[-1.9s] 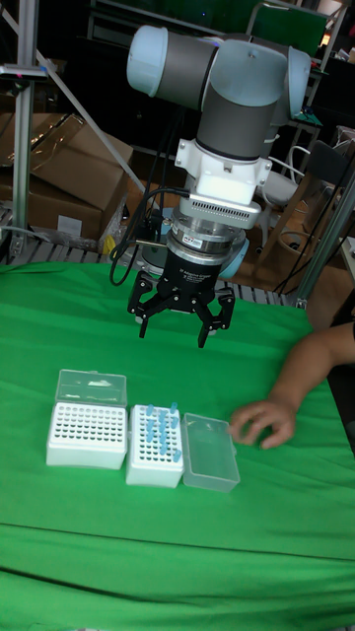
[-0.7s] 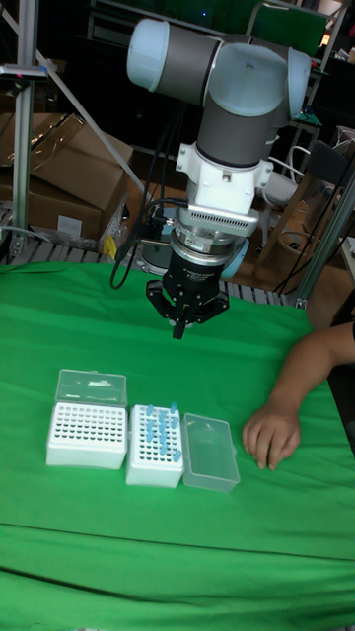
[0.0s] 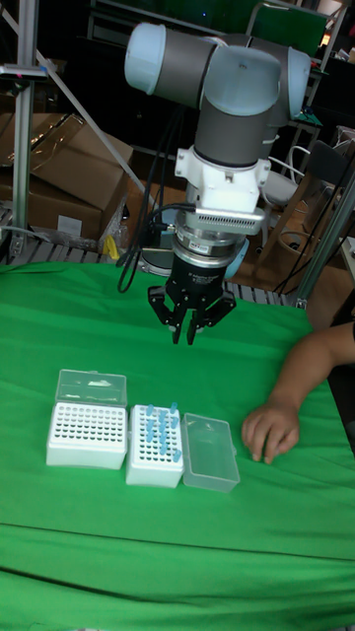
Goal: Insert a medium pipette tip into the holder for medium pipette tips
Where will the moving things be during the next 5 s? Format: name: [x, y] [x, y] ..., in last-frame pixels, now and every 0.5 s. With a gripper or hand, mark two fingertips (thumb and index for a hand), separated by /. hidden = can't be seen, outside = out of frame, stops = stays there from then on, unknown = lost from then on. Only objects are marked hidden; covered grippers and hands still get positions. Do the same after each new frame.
white pipette tip box with clear lid and many blue tips: [181, 449] [183, 436] [186, 423] [187, 409] [187, 390] [187, 371] [187, 356] [187, 356] [183, 381] [178, 405] [180, 425]
blue pipette tip: [173, 411] [182, 400] [192, 388] [199, 379] hidden hidden hidden hidden hidden [185, 369] [176, 388]
blue pipette tip: [150, 413] [160, 397] [170, 382] [177, 369] hidden hidden hidden hidden hidden [164, 363] [154, 388]
black two-finger gripper: [175, 343]/[190, 344] [176, 353]/[190, 353] [176, 362]/[190, 363] [177, 371]/[191, 371] [178, 372]/[193, 372] [178, 372]/[195, 373] [178, 375]/[197, 375] [177, 383]/[198, 383] [173, 360]/[196, 360] [169, 335]/[194, 335] [160, 332]/[184, 333]
human hand: [277, 452]/[268, 462] [269, 448]/[258, 453] [262, 443]/[248, 443] [254, 437]/[238, 432] [242, 424]/[229, 416] [229, 411]/[219, 400] [220, 401]/[212, 387] [220, 402]/[211, 387] [230, 416]/[219, 402] [241, 431]/[226, 418] [231, 425]/[222, 426]

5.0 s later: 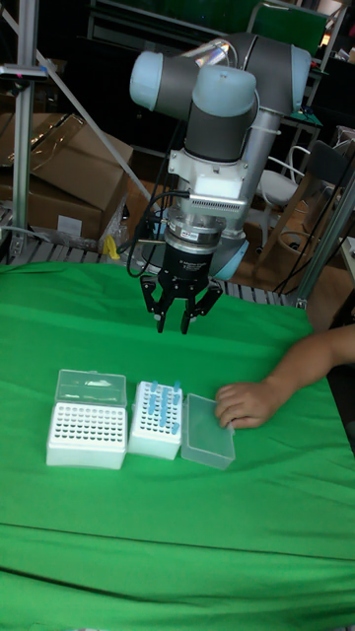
black two-finger gripper: [160, 332]/[184, 333] [163, 334]/[187, 334] [165, 335]/[190, 335] [169, 348]/[194, 348] [174, 368]/[199, 368] [174, 374]/[197, 375] [173, 381]/[196, 382] [173, 379]/[195, 380] [172, 376]/[194, 377] [171, 376]/[191, 377] [170, 376]/[189, 377]

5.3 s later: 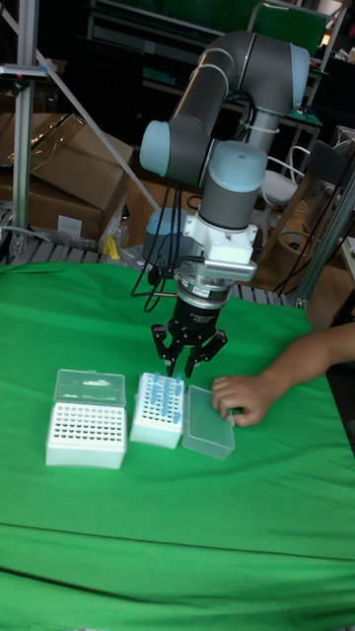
white pipette tip box with clear lid and many blue tips: [181, 415] [180, 414] [180, 413] [179, 411] [177, 409] [182, 420] [187, 435] [188, 441] [185, 440] stops
blue pipette tip: [177, 381] [177, 380] [177, 378] [177, 377] [179, 367] [171, 359] [161, 353] [152, 352] [144, 355] [133, 363] [118, 376]
blue pipette tip: [156, 380] [156, 378] [155, 377] [155, 375] [154, 372] [157, 383] [160, 398] [159, 404] [154, 405] stops
black two-finger gripper: [170, 375]/[187, 377] [171, 376]/[185, 378] [173, 377]/[183, 379] [174, 378]/[181, 379] [177, 365]/[185, 366] [171, 356]/[179, 357] [161, 349]/[169, 350] [152, 348]/[161, 349] [143, 350]/[152, 352] [132, 359]/[141, 360] [116, 372]/[124, 373]
human hand: [234, 420]/[224, 416] [234, 420]/[223, 416] [233, 419]/[223, 415] [232, 419]/[222, 415] [231, 419]/[222, 415] [234, 421]/[225, 423] [238, 425]/[230, 432] [237, 425]/[230, 430] [232, 423]/[228, 420] stops

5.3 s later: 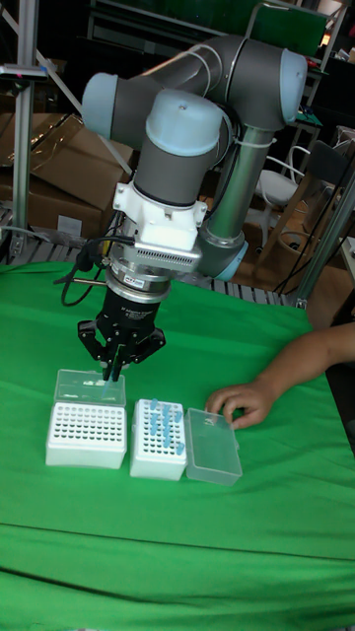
blue pipette tip: [109, 384] [86, 398] [67, 409] [64, 415] [62, 421] [62, 422] [62, 422] [63, 421] stops
black two-finger gripper: [106, 379]/[115, 380] [84, 393]/[93, 394] [66, 404]/[75, 404] [63, 411]/[72, 411] [60, 417]/[70, 417] [60, 418]/[70, 418] [61, 418]/[71, 417] [61, 416]/[71, 416] stops

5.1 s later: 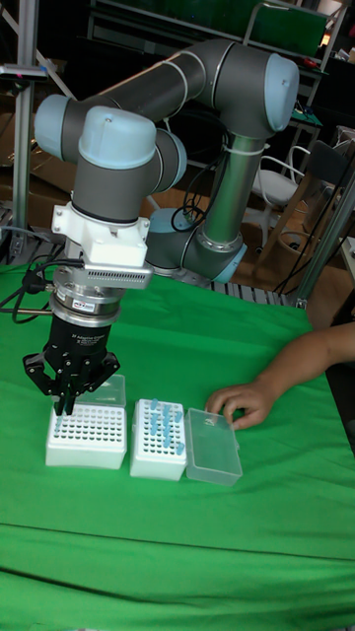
blue pipette tip: [60, 419] [60, 419] [60, 421] [59, 425] [58, 430] stops
black two-finger gripper: [59, 415]/[69, 414] [59, 415]/[69, 415] [59, 416]/[70, 415] [58, 415]/[75, 413] [58, 414]/[81, 411] [72, 410]/[95, 408] [106, 403]/[126, 403] [141, 395]/[158, 397] [146, 395]/[163, 397] [149, 398]/[164, 399] [150, 403]/[164, 404]

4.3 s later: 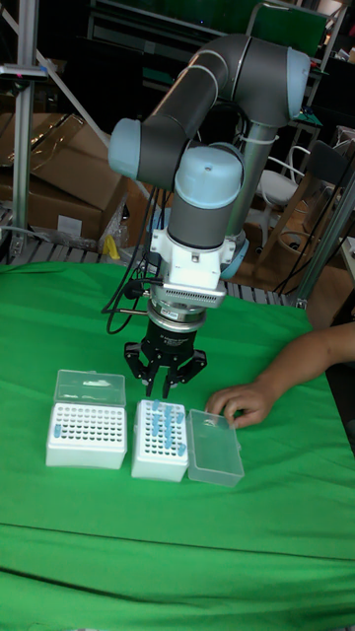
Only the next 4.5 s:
blue pipette tip: [155, 407] [155, 407] [155, 408] [154, 409] [150, 404] [144, 396] [139, 389] [120, 397] [97, 409] [74, 422]
black two-finger gripper: [148, 395]/[165, 397] [150, 401]/[164, 403] [150, 404]/[162, 406] [149, 407]/[159, 409] [146, 400]/[155, 402] [141, 391]/[150, 393] [137, 382]/[146, 383] [117, 390]/[127, 391] [94, 403]/[104, 403] [71, 416]/[82, 415]

